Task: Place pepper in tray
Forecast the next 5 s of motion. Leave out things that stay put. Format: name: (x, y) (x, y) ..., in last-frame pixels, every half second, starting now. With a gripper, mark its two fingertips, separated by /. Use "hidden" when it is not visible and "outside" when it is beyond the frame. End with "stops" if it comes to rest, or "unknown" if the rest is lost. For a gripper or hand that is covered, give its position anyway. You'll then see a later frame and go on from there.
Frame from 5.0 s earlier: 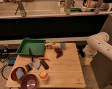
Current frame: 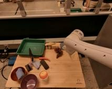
robot's right gripper: (72, 59)/(63, 48) (71, 58)/(61, 48) (69, 57)/(59, 49) (68, 56)/(57, 48) (66, 55)/(55, 48) (63, 53)/(52, 47) (60, 51)/(48, 45) (57, 50)/(45, 45) (54, 48)/(41, 44) (50, 47)/(38, 44) (45, 46)/(39, 45)

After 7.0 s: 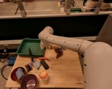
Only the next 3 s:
robot's right gripper: (50, 47)/(39, 49) (52, 48)/(42, 52) (52, 49)/(43, 54) (53, 51)/(43, 55) (52, 52)/(43, 56) (52, 53)/(42, 58) (51, 55)/(42, 59)

